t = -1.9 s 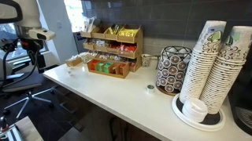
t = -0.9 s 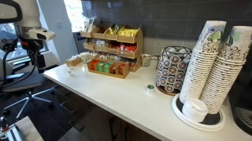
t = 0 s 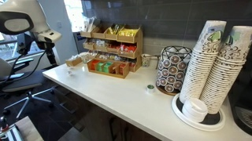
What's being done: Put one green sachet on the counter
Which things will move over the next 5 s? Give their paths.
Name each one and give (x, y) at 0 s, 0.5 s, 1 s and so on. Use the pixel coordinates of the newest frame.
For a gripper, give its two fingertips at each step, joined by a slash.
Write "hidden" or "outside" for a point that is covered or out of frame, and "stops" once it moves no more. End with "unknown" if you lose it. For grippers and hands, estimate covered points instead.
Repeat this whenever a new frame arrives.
gripper: (56, 67)/(53, 59) (59, 67)/(58, 59) (59, 67)/(58, 59) (68, 64)/(68, 55) (78, 67)/(80, 57) (88, 67)/(91, 58) (90, 67)/(93, 57) (91, 67)/(94, 58) (95, 72)/(99, 63) (96, 70)/(100, 62) (96, 70)/(100, 61)

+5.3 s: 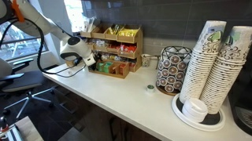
green sachet: (101, 66) (101, 66) (101, 66) (101, 66) (102, 65) (102, 63) (102, 63) (101, 63) (97, 62) (94, 74) (93, 81)
gripper: (98, 70)/(102, 61) (100, 70)/(103, 63) (101, 68)/(103, 65) (102, 66)/(102, 65) (102, 65)/(102, 65) (102, 62)/(102, 61) (102, 63)/(102, 62) (101, 62)/(101, 62) (97, 59)/(97, 59) (92, 73)/(92, 73) (91, 87)/(91, 87)

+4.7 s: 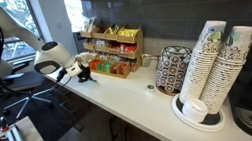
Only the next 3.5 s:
green sachet: (93, 80) (93, 81) (92, 82) (92, 79) (87, 72) (83, 72) (82, 78) (83, 80)
gripper: (91, 79)/(91, 79) (91, 87)/(91, 87) (91, 84)/(91, 84) (93, 80)/(93, 80) (94, 73)/(94, 73) (79, 58)/(79, 58) (81, 57)/(80, 55) (81, 58)/(80, 52)

